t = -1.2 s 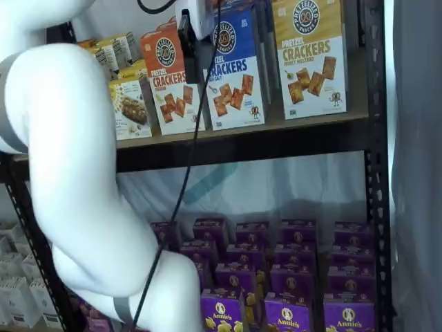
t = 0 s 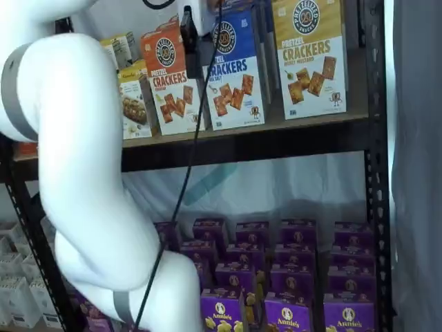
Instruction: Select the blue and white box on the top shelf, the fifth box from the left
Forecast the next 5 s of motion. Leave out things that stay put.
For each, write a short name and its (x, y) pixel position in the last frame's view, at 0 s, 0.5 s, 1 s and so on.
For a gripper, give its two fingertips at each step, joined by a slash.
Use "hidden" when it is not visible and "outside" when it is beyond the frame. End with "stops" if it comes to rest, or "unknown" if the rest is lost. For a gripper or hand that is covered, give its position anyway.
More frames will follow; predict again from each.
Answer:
robot gripper: (195, 77)/(207, 64) (184, 59)/(199, 49) (179, 46)/(195, 36) (181, 35)/(196, 27) (189, 27)/(202, 20) (197, 23)/(209, 18) (201, 24)/(213, 18) (204, 26)/(216, 20) (212, 31)/(222, 24) (218, 36)/(227, 29) (221, 39)/(228, 32)

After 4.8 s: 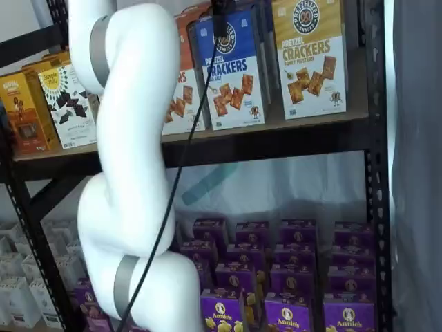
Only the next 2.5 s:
blue and white pretzel crackers box: (231, 69) (231, 69) (231, 70) (230, 71) (226, 69) (220, 73)
robot gripper: (220, 37)/(229, 30) (221, 41)/(228, 35) (221, 42)/(227, 38) (222, 42)/(227, 39) (215, 39)/(222, 36) (208, 42)/(215, 38)

